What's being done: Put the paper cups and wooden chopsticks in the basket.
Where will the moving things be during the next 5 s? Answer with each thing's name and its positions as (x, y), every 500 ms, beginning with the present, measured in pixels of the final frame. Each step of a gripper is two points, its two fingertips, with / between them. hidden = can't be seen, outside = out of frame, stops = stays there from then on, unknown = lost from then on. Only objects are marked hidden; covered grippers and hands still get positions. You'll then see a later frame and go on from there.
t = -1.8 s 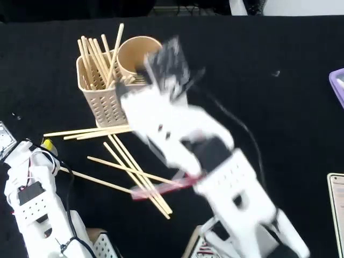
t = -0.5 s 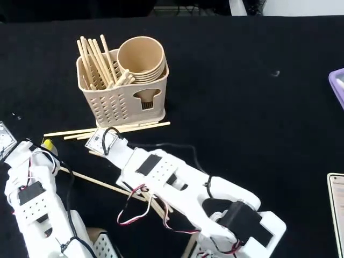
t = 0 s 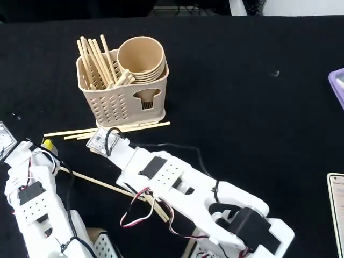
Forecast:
wooden chopstick: (134, 169) (134, 172) (133, 175) (133, 179) (133, 182) (130, 183) (127, 184) (127, 184) (126, 184) stops
right gripper: (134, 183)/(146, 171) (134, 183)/(144, 172) (134, 184)/(142, 174) (134, 183)/(144, 173) (135, 181)/(147, 169) (135, 178)/(146, 167) (135, 175)/(145, 164) (134, 183)/(145, 170) (133, 183)/(142, 172) (135, 181)/(141, 171) (135, 179)/(139, 171)

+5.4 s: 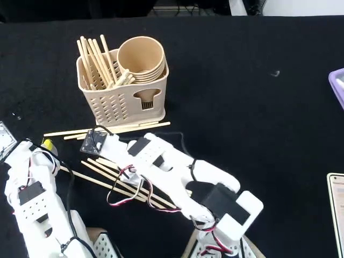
wooden chopstick: (125, 186) (125, 186) (125, 186) (125, 186) (125, 186) (125, 186) (125, 186) (126, 186) (126, 186) (132, 176) (135, 168)
wooden chopstick: (132, 183) (132, 183) (132, 183) (132, 183) (132, 183) (132, 183) (132, 184) (132, 185) (132, 186) (137, 176) (141, 168)
wooden chopstick: (142, 178) (139, 155) (100, 75) (98, 47) (112, 61) (118, 73) stops
wooden chopstick: (146, 176) (142, 153) (105, 73) (102, 48) (113, 63) (118, 75) stops
right gripper: (134, 177)/(138, 170) (131, 152)/(136, 147) (97, 77)/(107, 70) (93, 47)/(105, 39) (109, 91)/(126, 79) (124, 165)/(139, 151) (127, 191)/(138, 180) (127, 190)/(134, 181) (126, 188)/(130, 182) (132, 178)/(136, 173) (137, 172)/(141, 167)

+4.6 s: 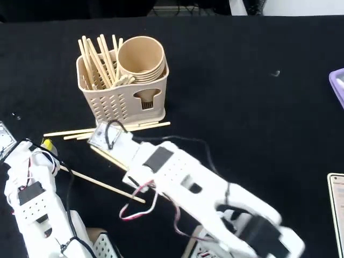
wooden chopstick: (133, 174) (135, 167) (125, 108) (114, 48) (110, 61) (109, 85) stops
wooden chopstick: (138, 174) (141, 167) (128, 109) (115, 51) (108, 67) (103, 95) stops
wooden chopstick: (100, 183) (100, 183) (100, 183) (100, 183) (100, 183) (100, 183) (100, 183) (102, 181) (110, 174) stops
right gripper: (133, 176)/(137, 171) (138, 171)/(142, 166) (123, 106)/(131, 101) (109, 42)/(120, 37) (105, 37)/(121, 27) (106, 59)/(125, 46) (110, 136)/(124, 123) (118, 195)/(127, 181) (135, 184)/(144, 170) (133, 182)/(141, 170) (123, 180)/(128, 171)

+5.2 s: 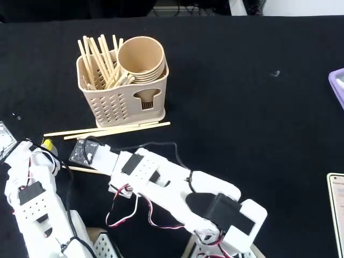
wooden chopstick: (110, 174) (118, 159) (107, 114) (116, 30) (103, 48) (99, 56) stops
wooden chopstick: (91, 130) (91, 130) (91, 130) (91, 130) (91, 130) (91, 130) (91, 130) (91, 130) (91, 130) (93, 133) (98, 149)
wooden chopstick: (111, 130) (111, 130) (111, 130) (111, 130) (111, 130) (111, 130) (111, 130) (111, 130) (111, 130) (112, 132) (115, 144)
wooden chopstick: (124, 131) (124, 131) (124, 131) (124, 131) (124, 131) (124, 131) (124, 131) (124, 131) (124, 131) (124, 133) (127, 144)
left gripper: (42, 143)/(47, 140) (42, 143)/(47, 140) (42, 143)/(47, 140) (42, 143)/(47, 140) (42, 143)/(47, 140) (42, 143)/(47, 140) (39, 145)/(45, 143) (45, 127)/(52, 125) (51, 122)/(57, 120) (57, 126)/(64, 125) (68, 149)/(75, 149)
right gripper: (119, 178)/(122, 172) (123, 163)/(126, 159) (125, 133)/(131, 128) (113, 32)/(120, 28) (106, 45)/(121, 36) (127, 87)/(144, 78) (153, 132)/(168, 125) (171, 125)/(186, 118) (175, 121)/(190, 115) stops

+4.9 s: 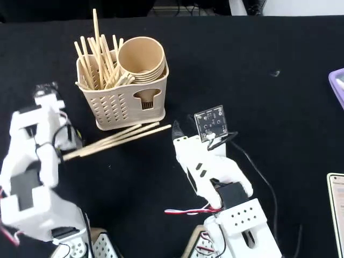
wooden chopstick: (97, 144) (101, 167) (101, 167) (101, 167) (100, 169) (97, 180) (99, 184) (114, 179) (117, 185) (115, 183) (112, 177)
wooden chopstick: (113, 140) (121, 157) (121, 157) (121, 157) (120, 157) (114, 160) (118, 170) (126, 170) stops
wooden chopstick: (126, 141) (131, 155) (131, 155) (131, 155) (128, 155) (117, 161) (124, 168) (136, 163) (137, 168) (136, 167) (133, 163)
left gripper: (66, 146)/(73, 145) (75, 162)/(85, 162) (92, 163)/(105, 171) (98, 164)/(111, 173) (101, 167)/(111, 174) (101, 173)/(106, 181) (103, 180)/(107, 187) (110, 177)/(116, 187) (111, 177)/(119, 191) (114, 175)/(121, 186) (114, 173)/(118, 179)
right gripper: (175, 120)/(190, 115) (175, 120)/(190, 115) (175, 120)/(190, 115) (175, 120)/(190, 115) (175, 120)/(190, 115) (175, 120)/(190, 115) (186, 118)/(201, 113) (195, 114)/(210, 113) stops

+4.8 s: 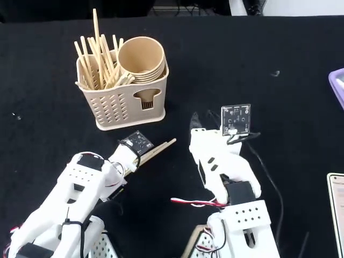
wooden chopstick: (99, 56) (99, 56) (99, 56) (99, 56) (99, 56) (100, 56) (100, 60) (102, 72) stops
wooden chopstick: (113, 180) (110, 172) (97, 129) (82, 73) (79, 35) (87, 40) (94, 53) (95, 72) (95, 76) stops
wooden chopstick: (134, 167) (132, 159) (111, 110) (84, 55) (74, 23) (84, 30) (93, 43) (93, 68) (94, 73) stops
left gripper: (116, 175)/(120, 180) (111, 170)/(114, 177) (90, 143)/(96, 147) (74, 90)/(82, 89) (76, 32)/(85, 30) (81, 34)/(90, 33) (83, 58)/(98, 55) (94, 97)/(109, 97) (109, 163)/(121, 172) (114, 172)/(124, 183) (117, 172)/(124, 180)
right gripper: (195, 112)/(209, 111) (196, 112)/(210, 111) (206, 110)/(214, 110) (214, 108)/(218, 108) (213, 106)/(217, 106) (209, 106)/(213, 106) stops

